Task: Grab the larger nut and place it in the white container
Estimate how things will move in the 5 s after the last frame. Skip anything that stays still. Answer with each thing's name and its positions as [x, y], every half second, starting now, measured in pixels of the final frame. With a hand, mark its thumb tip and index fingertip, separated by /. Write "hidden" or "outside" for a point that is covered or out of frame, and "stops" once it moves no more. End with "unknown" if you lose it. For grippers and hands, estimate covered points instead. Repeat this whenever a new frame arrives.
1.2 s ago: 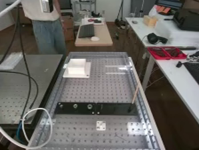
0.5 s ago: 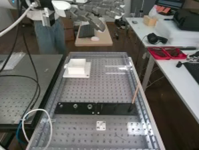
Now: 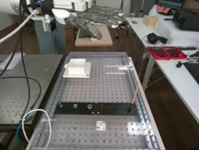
five-fingered robot hand: [105, 19]/[122, 14] [93, 46]/[108, 47] [80, 72]/[95, 79] [78, 83]/[84, 98] [77, 92]/[77, 104] [74, 98]/[75, 108] [74, 99]/[73, 109] [75, 101]/[75, 110] [76, 103]/[76, 111] stops
human hand (black glove) on the left: outside outside [47, 6]/[49, 9] [46, 13]/[48, 16] [46, 18]/[47, 22] [47, 20]/[47, 24] [47, 21]/[47, 24] [48, 22]/[48, 25] [49, 22]/[48, 25] stops

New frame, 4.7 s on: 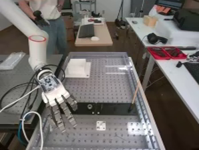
five-fingered robot hand: [76, 103]/[75, 110] [76, 103]/[75, 109] [82, 88]/[84, 91] [93, 62]/[97, 60] [87, 59]/[91, 57] [81, 57]/[86, 54] [80, 58]/[86, 56] [82, 47]/[90, 43] [88, 28]/[99, 23] [93, 27]/[106, 21] [96, 26]/[111, 20]
human hand (black glove) on the left: [49, 22]/[48, 25] [49, 21]/[49, 23] [51, 15]/[51, 17] [53, 6]/[55, 7] [47, 10]/[49, 11] [42, 12]/[45, 13] [42, 5]/[45, 6] [42, 2]/[45, 2] outside outside outside

